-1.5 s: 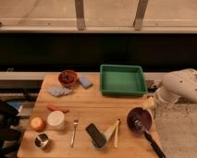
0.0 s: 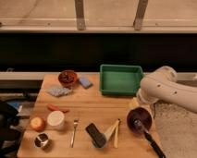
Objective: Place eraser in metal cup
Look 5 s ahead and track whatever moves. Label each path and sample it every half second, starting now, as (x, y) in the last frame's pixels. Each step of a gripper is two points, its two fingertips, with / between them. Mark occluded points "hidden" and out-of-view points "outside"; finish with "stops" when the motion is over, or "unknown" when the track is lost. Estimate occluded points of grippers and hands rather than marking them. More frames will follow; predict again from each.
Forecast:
black eraser: (96, 135) (96, 135) (96, 135) (96, 135) (96, 135) (96, 135) (96, 135) (97, 135) (97, 135) (99, 134) (99, 133)
robot's right gripper: (133, 107)/(154, 99) (123, 111)/(141, 98) (110, 123)/(125, 104) (100, 129)/(113, 107) (101, 129)/(112, 108) (91, 130)/(101, 108) (88, 135)/(97, 112) (86, 138)/(94, 115) (90, 135)/(100, 114) (94, 133)/(101, 119) (96, 127)/(98, 123)

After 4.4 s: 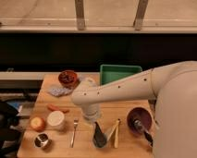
black eraser: (98, 134) (99, 133) (99, 130) (100, 123) (87, 119) (69, 118) (61, 118) (60, 119) (48, 120) (39, 125) (36, 132)
robot's right gripper: (94, 133)/(101, 118) (96, 128)/(99, 123) (95, 124)/(98, 119) (96, 116)/(99, 111) (84, 112)/(86, 107) (65, 111)/(66, 106) (55, 112)/(56, 106) (55, 113)/(55, 107) (42, 115)/(43, 109) (32, 121)/(32, 115) (24, 128)/(23, 123)

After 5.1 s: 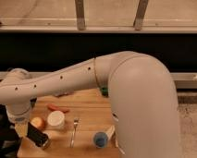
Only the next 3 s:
black eraser: (35, 134) (35, 136) (38, 136) (39, 136) (40, 137) stops
robot's right gripper: (24, 129)/(23, 123) (23, 131)/(23, 126) (29, 131)/(28, 125) (33, 133)/(31, 122) (33, 140)/(30, 116) (32, 140)/(29, 116) (32, 137)/(29, 112)

